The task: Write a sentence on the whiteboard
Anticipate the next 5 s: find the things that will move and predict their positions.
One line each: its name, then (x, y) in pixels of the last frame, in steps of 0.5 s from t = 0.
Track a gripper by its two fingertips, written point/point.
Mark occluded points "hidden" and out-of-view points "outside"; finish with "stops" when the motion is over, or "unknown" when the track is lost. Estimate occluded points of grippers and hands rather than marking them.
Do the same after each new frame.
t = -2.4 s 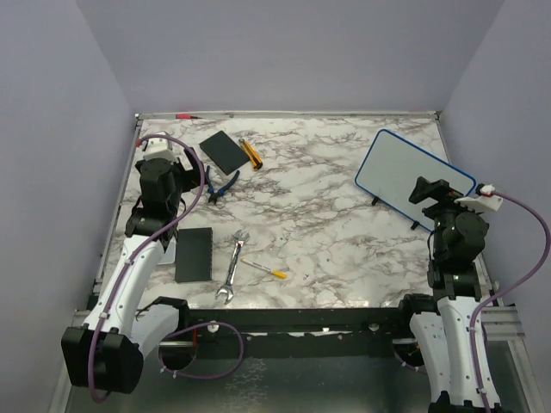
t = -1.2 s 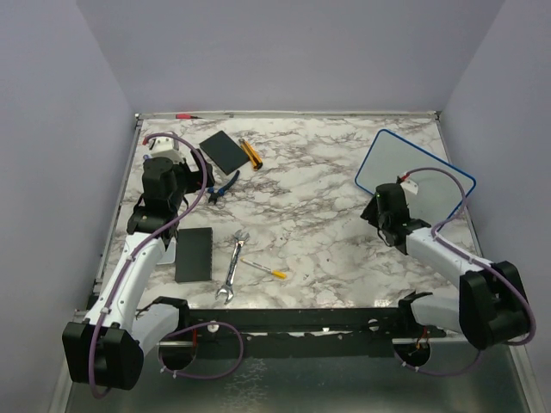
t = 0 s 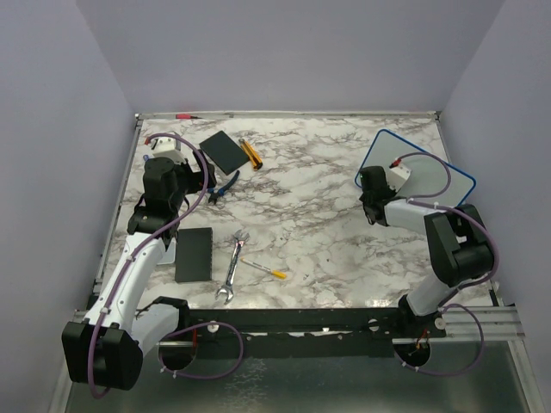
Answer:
blue-framed whiteboard: (413, 181) (413, 181) (413, 181) (407, 179) (385, 176) (356, 175) (328, 181) (319, 183) stops
robot's right gripper: (370, 195)/(378, 200) (371, 198)/(377, 202) (374, 200)/(376, 202) (369, 200)/(371, 201) (351, 202)/(353, 203) (329, 208)/(332, 208) (305, 219)/(307, 218) (295, 222)/(308, 218) (287, 233)/(304, 225) (265, 266)/(274, 256) (251, 265)/(257, 256)

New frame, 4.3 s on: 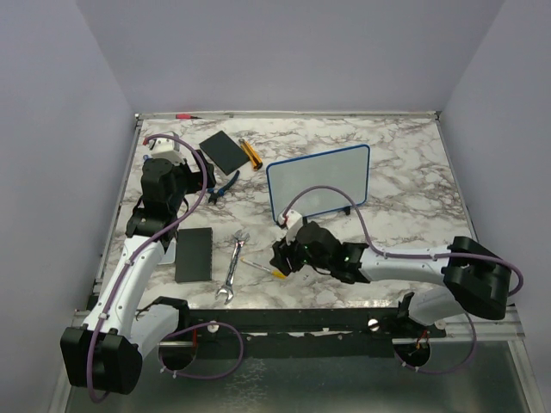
white marker pen: (262, 268) (262, 268) (262, 268) (265, 271) (288, 233) (304, 200) (304, 189) (299, 192) (300, 196) (304, 216) (308, 233)
yellow marker cap: (279, 274) (279, 274) (279, 274) (280, 281) (295, 250) (304, 222) (301, 213) (297, 215) (296, 218) (295, 234) hidden
robot's left gripper: (181, 169)/(212, 165) (181, 169)/(212, 165) (180, 170)/(210, 165) (180, 170)/(210, 166) (193, 168)/(223, 168) (274, 192)/(288, 210) (299, 210)/(306, 230) (305, 218)/(305, 219) (303, 222)/(303, 222) (299, 239)/(299, 239) (301, 256)/(301, 256)
robot's right gripper: (271, 261)/(281, 250) (250, 262)/(257, 253) (248, 268)/(253, 262) (253, 265)/(253, 264) (280, 217)/(280, 217) (303, 177)/(303, 177) (305, 178)/(305, 178) (299, 178)/(299, 178) (304, 187)/(333, 184) (326, 182)/(358, 175) (312, 211)/(330, 204)

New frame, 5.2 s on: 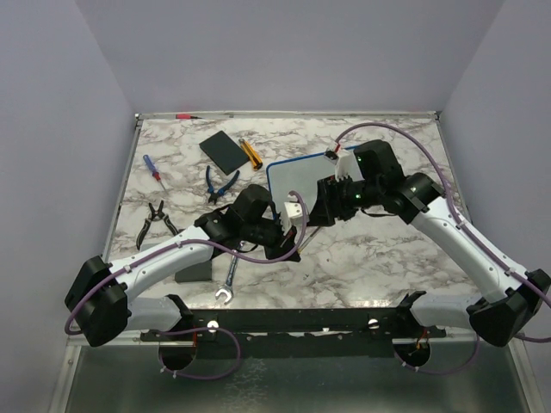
white marker pen: (309, 238) (308, 238) (308, 238) (309, 238) (309, 235) (309, 217) (297, 197) (289, 197) stops
yellow marker cap: hidden hidden hidden hidden hidden (287, 213) (277, 194) (269, 195) (268, 196) stops
robot's left gripper: (301, 258)/(301, 258) (301, 255)/(301, 256) (300, 256)/(300, 256) (300, 260)/(300, 260) (299, 260)/(299, 261) (277, 199)/(288, 223) (279, 191)/(283, 215) (277, 194)/(280, 210) (274, 193)/(276, 204) stops
robot's right gripper: (307, 222)/(320, 216) (305, 235)/(311, 232) (307, 238)/(311, 236) (307, 240)/(310, 238) (309, 240)/(310, 239) (312, 221)/(313, 220) (306, 193)/(306, 192) (298, 197)/(299, 197) stops

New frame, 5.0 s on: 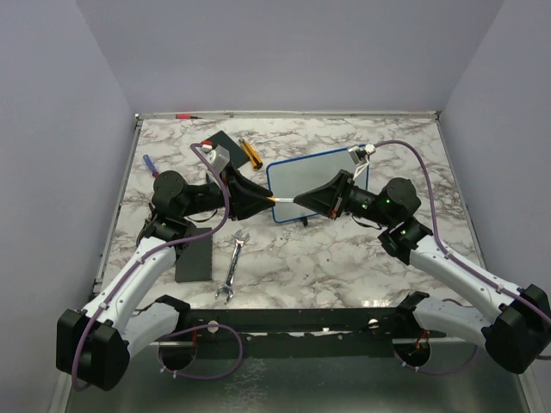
white marker pen: (288, 200) (288, 200) (289, 203) (294, 206) (297, 207) (307, 199) (325, 194) (343, 194) (347, 196) (349, 200) (351, 201)
robot's left gripper: (273, 194)/(275, 201) (273, 194)/(275, 202) (274, 202)/(274, 203) (276, 205)/(277, 206) (278, 206)/(279, 207) (273, 202)/(273, 203) (274, 201)/(274, 202) (304, 246)/(305, 247) (307, 262)/(309, 263) (305, 264)/(307, 265) (300, 257)/(313, 268)
robot's right gripper: (296, 197)/(296, 197) (296, 197)/(296, 197) (295, 200)/(296, 200) (300, 202)/(300, 202) (304, 203)/(304, 203) (318, 195)/(318, 195) (334, 192)/(334, 192) (348, 192)/(349, 192) (353, 196)/(354, 195) (354, 199)/(355, 199) (356, 201)/(357, 201)

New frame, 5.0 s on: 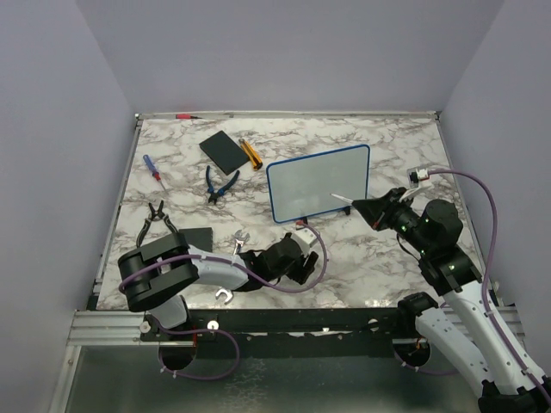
white marker pen: (351, 201) (356, 203) (358, 204) (347, 206) (333, 203) (324, 194) (315, 190) (309, 186) (306, 182) (305, 179) (303, 178)
robot's left gripper: (300, 257)/(313, 268) (294, 241)/(312, 255) (286, 193)/(305, 207) (259, 157)/(277, 168) (260, 168)/(275, 177) (267, 175)/(275, 180) (270, 177)/(273, 180) stops
robot's right gripper: (356, 201)/(357, 201) (360, 203)/(361, 202) (363, 203)/(364, 203) (354, 205)/(355, 204) (337, 200)/(338, 199) (328, 193)/(329, 192) (320, 189)/(321, 189) (313, 186)/(314, 185) (310, 181)/(311, 181) (309, 178)/(310, 178) (307, 177)/(308, 177)

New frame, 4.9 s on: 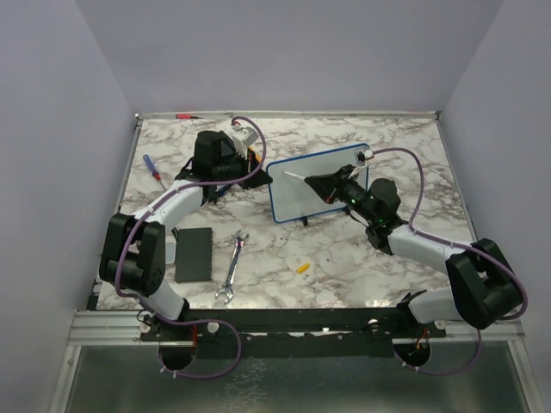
white marker pen: (304, 178) (301, 179) (299, 180) (298, 184) (302, 186) (303, 190) (300, 195) (303, 194) (311, 191) (312, 188) (308, 186)
robot's right gripper: (307, 178)/(308, 177) (306, 177)/(306, 177) (303, 179)/(304, 178) (303, 183)/(304, 182) (307, 186)/(308, 185) (309, 187)/(310, 187) (305, 194)/(306, 193) (304, 194)/(305, 194) (317, 190)/(318, 190) (315, 187)/(316, 187) (312, 185)/(313, 185)

